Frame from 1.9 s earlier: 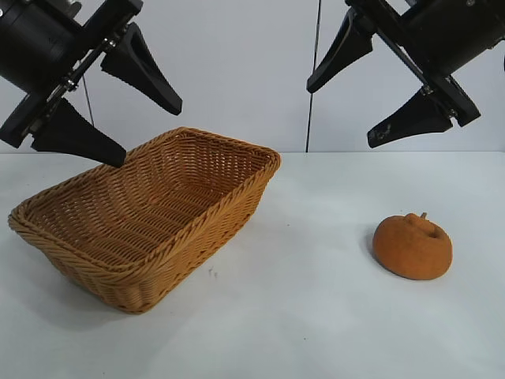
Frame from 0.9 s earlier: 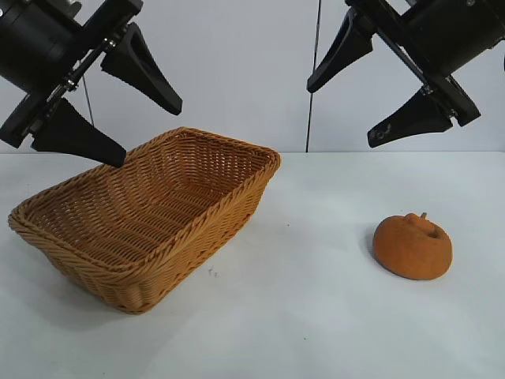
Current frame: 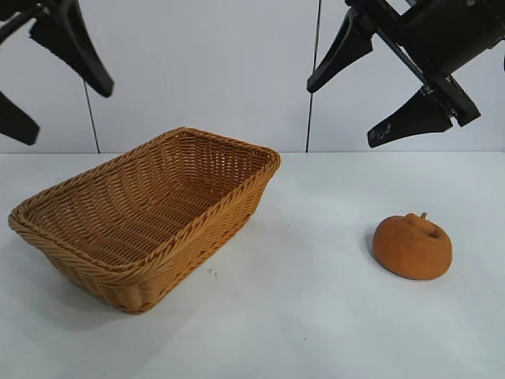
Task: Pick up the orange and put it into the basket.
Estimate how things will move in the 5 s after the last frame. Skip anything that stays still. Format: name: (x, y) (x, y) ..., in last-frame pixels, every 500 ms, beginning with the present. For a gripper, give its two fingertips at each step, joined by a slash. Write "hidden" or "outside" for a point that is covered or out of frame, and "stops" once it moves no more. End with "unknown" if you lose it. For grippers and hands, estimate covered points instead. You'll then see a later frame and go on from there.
brown wicker basket: (145, 217) (145, 217) (145, 217) (145, 217) (150, 212) (181, 182) (211, 158) (219, 205) (217, 232) stops
robot's left gripper: (42, 134)/(93, 106) outside/(47, 115) (9, 265)/(61, 227) (52, 285)/(96, 249) (73, 285)/(88, 273) (96, 203)/(103, 199) (102, 175)/(109, 173) (112, 227)/(118, 225) (107, 239)/(135, 231) (81, 186)/(128, 177) outside/(3, 135)

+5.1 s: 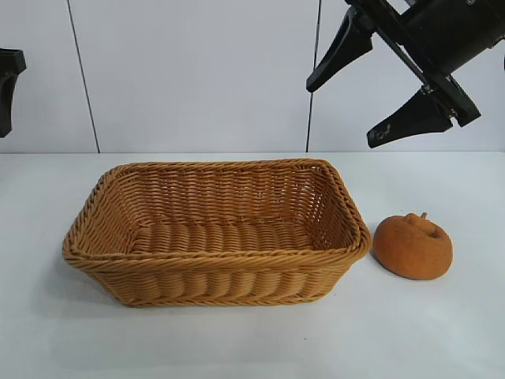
orange: (412, 247) (412, 247) (412, 247) (412, 247) (412, 247) (412, 247) (412, 246) (417, 229) (423, 192) (352, 120) (250, 105)
robot's right gripper: (322, 108)/(360, 140) (323, 108)/(360, 140) (323, 108)/(360, 141) (323, 108)/(360, 140) (366, 103)/(410, 122) (433, 129)/(482, 142) (413, 193)/(459, 205) (395, 249)/(433, 261) (417, 200)/(421, 201) (407, 99)/(410, 101) (235, 98)/(238, 99)

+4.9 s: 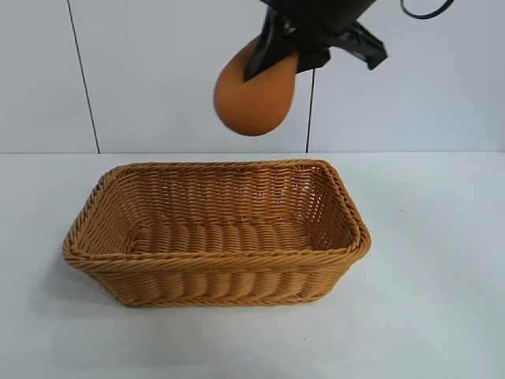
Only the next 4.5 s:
orange: (256, 87) (218, 198) (227, 232) (234, 229) stops
robot's right gripper: (262, 87)/(265, 88) (215, 197)/(218, 197) (193, 205)/(231, 210) (224, 122)/(273, 120) (352, 99)/(399, 96) (449, 95)/(498, 98) outside outside stops

